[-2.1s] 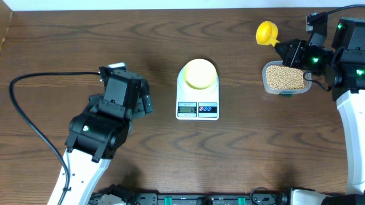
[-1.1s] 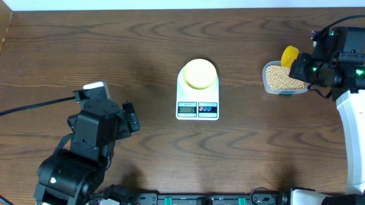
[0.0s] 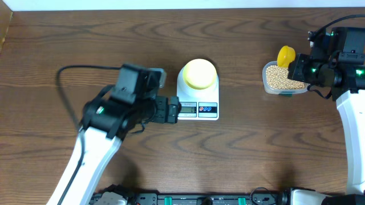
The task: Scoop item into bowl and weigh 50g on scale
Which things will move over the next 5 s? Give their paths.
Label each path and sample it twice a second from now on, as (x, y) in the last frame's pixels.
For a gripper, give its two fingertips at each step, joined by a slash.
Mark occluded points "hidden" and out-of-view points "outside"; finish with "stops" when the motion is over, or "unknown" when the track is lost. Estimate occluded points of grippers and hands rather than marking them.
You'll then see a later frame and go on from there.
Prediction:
yellow measuring scoop: (287, 58) (287, 58) (288, 58) (290, 62) (296, 66) (299, 71) (297, 72) (294, 74) (292, 74) (289, 75) (287, 76)
robot's left gripper: (153, 104)/(181, 108) (166, 103)/(191, 113) (161, 90)/(188, 98) (157, 92)/(185, 100) stops
robot's right gripper: (290, 66)/(290, 66) (290, 66)/(290, 66) (290, 66)/(290, 66) (292, 69)/(292, 69) (304, 73)/(304, 73) (306, 74)/(306, 74) (302, 77)/(302, 77) (298, 79)/(298, 79) (293, 80)/(293, 80) (291, 84)/(291, 84) (291, 85)/(291, 85)

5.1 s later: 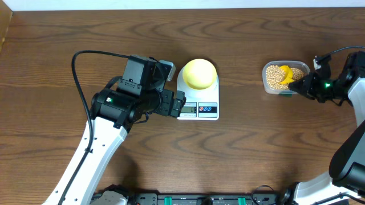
yellow measuring scoop: (286, 76) (285, 77) (285, 77) (288, 77) (295, 76) (301, 74) (303, 68) (273, 68) (247, 67) (218, 59) (201, 62)
robot's right gripper: (290, 86)/(290, 86) (288, 89)/(288, 89) (288, 90)/(288, 90) (290, 87)/(290, 87) (303, 89)/(303, 89) (306, 88)/(306, 88) (308, 84)/(308, 84) (280, 83)/(280, 83) (256, 81)/(256, 81) (229, 71)/(229, 71) (210, 75)/(210, 75)

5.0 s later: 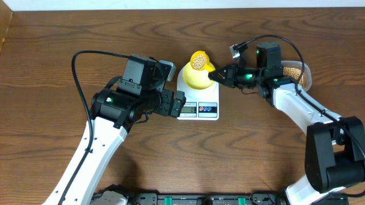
yellow measuring scoop: (201, 62) (206, 61) (206, 62) (206, 61) (209, 59) (212, 56) (242, 60) (291, 68) (300, 73) (293, 74) (286, 76)
robot's right gripper: (210, 75)/(210, 75) (212, 76)/(212, 76) (210, 79)/(210, 79) (213, 78)/(213, 78) (211, 78)/(211, 78) (210, 79)/(210, 79) (272, 75)/(272, 75) (301, 83)/(301, 83) (298, 88)/(298, 88) (286, 90)/(286, 90) (279, 90)/(279, 90)

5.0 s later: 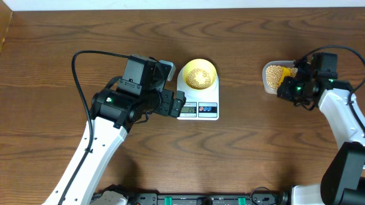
yellow measuring scoop: (286, 76) (284, 76) (289, 76) (294, 75) (284, 71) (275, 68) (245, 66) (216, 64) (204, 65) stops
robot's right gripper: (279, 90)/(279, 90) (284, 87)/(284, 87) (293, 89)/(293, 89) (300, 89)/(300, 89) (304, 86)/(304, 86) (280, 83)/(280, 83) (255, 75)/(255, 75) (220, 76)/(220, 76) (213, 86)/(213, 86) (209, 78)/(209, 78) (211, 79)/(211, 79)

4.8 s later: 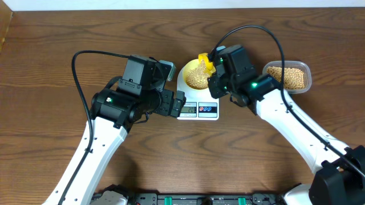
yellow measuring scoop: (206, 63) (203, 63) (200, 64) (243, 54) (278, 63) (293, 70) (297, 71) (296, 72) (292, 74) (291, 75) (289, 76)
robot's right gripper: (212, 79)/(212, 79) (212, 79)/(212, 79) (207, 81)/(207, 81) (249, 70)/(249, 70) (290, 81)/(290, 81) (291, 88)/(291, 88) (297, 87)/(297, 87) (292, 90)/(292, 90) (289, 90)/(289, 90) stops

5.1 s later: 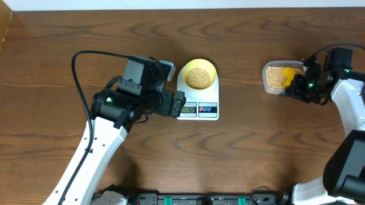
yellow measuring scoop: (289, 76) (286, 76) (284, 77) (284, 79) (287, 72) (295, 77) (292, 73) (288, 70) (265, 69) (243, 68) (235, 68)
robot's right gripper: (286, 90)/(286, 90) (284, 90)/(284, 90) (286, 90)/(286, 90) (286, 92)/(286, 92) (291, 87)/(291, 87) (299, 91)/(299, 91) (299, 90)/(299, 90) (295, 87)/(295, 87) (266, 85)/(266, 85) (253, 84)/(253, 84) (243, 82)/(243, 82)

